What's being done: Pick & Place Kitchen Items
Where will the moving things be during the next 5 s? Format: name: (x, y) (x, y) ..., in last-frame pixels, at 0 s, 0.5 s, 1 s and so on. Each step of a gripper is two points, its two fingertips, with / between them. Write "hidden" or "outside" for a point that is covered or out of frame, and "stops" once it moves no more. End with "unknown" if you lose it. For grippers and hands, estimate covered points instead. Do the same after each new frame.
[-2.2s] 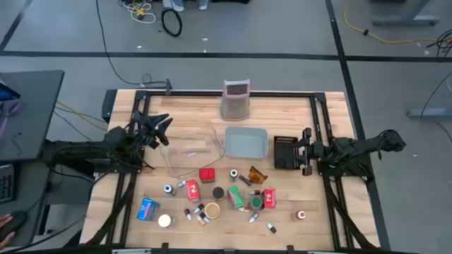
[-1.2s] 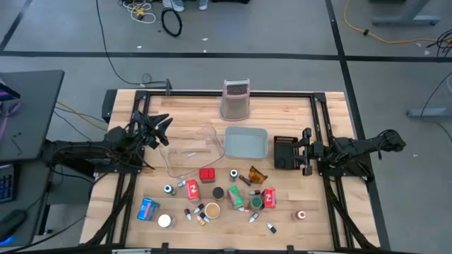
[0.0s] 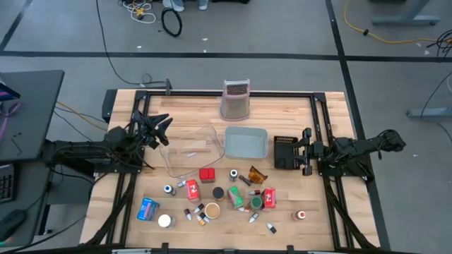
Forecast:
robot's left gripper: (169, 115)/(173, 119) (169, 115)/(173, 119) (169, 115)/(173, 118) (169, 115)/(173, 119) (169, 115)/(173, 119) (169, 115)/(173, 119) (169, 115)/(173, 118) (170, 115)/(173, 119) (170, 118)/(174, 121) (159, 110)/(164, 115) (159, 109)/(164, 113)

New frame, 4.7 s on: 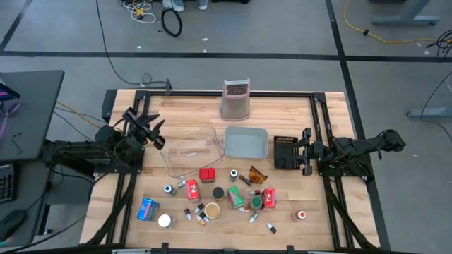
robot's left gripper: (160, 115)/(165, 120) (158, 109)/(164, 113) (160, 113)/(163, 120) (160, 112)/(163, 119) (159, 113)/(162, 119) (184, 108)/(188, 114) (189, 103)/(193, 109) (199, 123)/(200, 130) (199, 122)/(200, 128) (200, 137)/(199, 143) (200, 131)/(200, 137)
robot's right gripper: (284, 154)/(284, 146) (289, 162)/(286, 155) (289, 141)/(290, 134) (296, 128)/(301, 121) (317, 123)/(324, 116) (288, 117)/(293, 109) (253, 121)/(257, 110) (240, 140)/(240, 128) (237, 139)/(238, 127) (234, 160)/(232, 150) (235, 175)/(232, 165)

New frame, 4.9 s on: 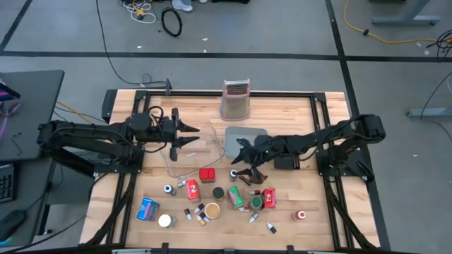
dark bottle with white cap: (233, 176) (233, 176) (233, 176) (239, 170) (254, 155) (268, 140) (277, 141) stops
robot's right gripper: (234, 174)/(232, 163) (233, 179)/(229, 169) (231, 178)/(230, 173) (231, 177)/(230, 174) (239, 160)/(238, 158) (264, 133)/(264, 131) (275, 131)/(276, 130) (275, 136)/(276, 135) (274, 134)/(276, 132) (273, 135)/(276, 131) (264, 146)/(266, 139)

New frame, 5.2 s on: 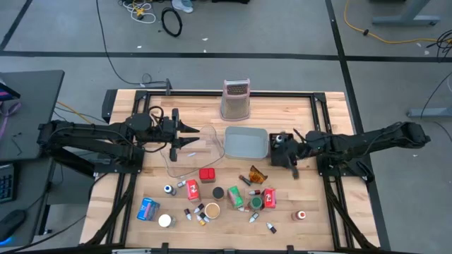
brown bottle with red and white cap: (299, 215) (299, 215) (299, 215) (299, 215) (299, 215) (293, 208) (280, 190) (279, 160) (284, 143) (287, 140) (287, 140)
red carton: (269, 198) (269, 198) (269, 198) (269, 198) (269, 198) (266, 198) (260, 196) (261, 193) (265, 192) stops
jar with green lid: (256, 203) (256, 203) (256, 203) (256, 203) (256, 203) (254, 203) (249, 202) stops
robot's right gripper: (269, 167)/(266, 160) (298, 206)/(292, 202) (307, 224)/(301, 221) (306, 231)/(299, 229) (302, 225)/(296, 223) (299, 221)/(297, 220) (281, 202)/(280, 200) (274, 155)/(275, 153) (292, 130)/(294, 129) (292, 127)/(294, 126) (293, 127)/(295, 126)

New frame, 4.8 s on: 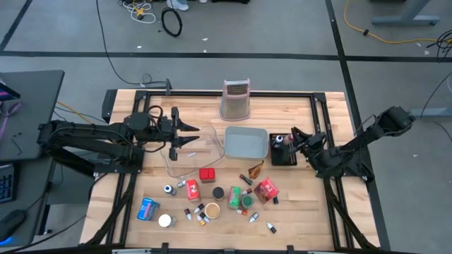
robot's right gripper: (292, 128)/(294, 127) (292, 129)/(293, 128) (287, 131)/(288, 131) (286, 131)/(289, 130) (282, 128)/(290, 123) (280, 125)/(288, 116) (265, 129)/(273, 118) (253, 139)/(256, 126) (252, 143)/(254, 130) (252, 145)/(254, 132) (252, 146)/(254, 134)

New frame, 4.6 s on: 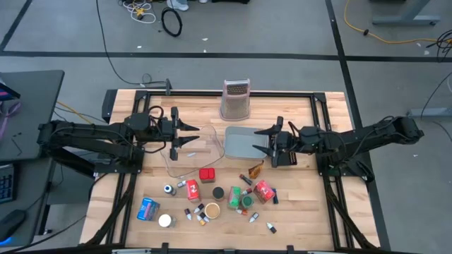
robot's left gripper: (200, 129)/(200, 136) (200, 129)/(200, 136) (200, 129)/(200, 136) (200, 129)/(200, 136) (200, 130)/(200, 136) (200, 137)/(199, 143) (193, 166)/(191, 173) (181, 185)/(180, 192) (179, 190)/(178, 196) (178, 186)/(178, 192) (171, 186)/(171, 192)

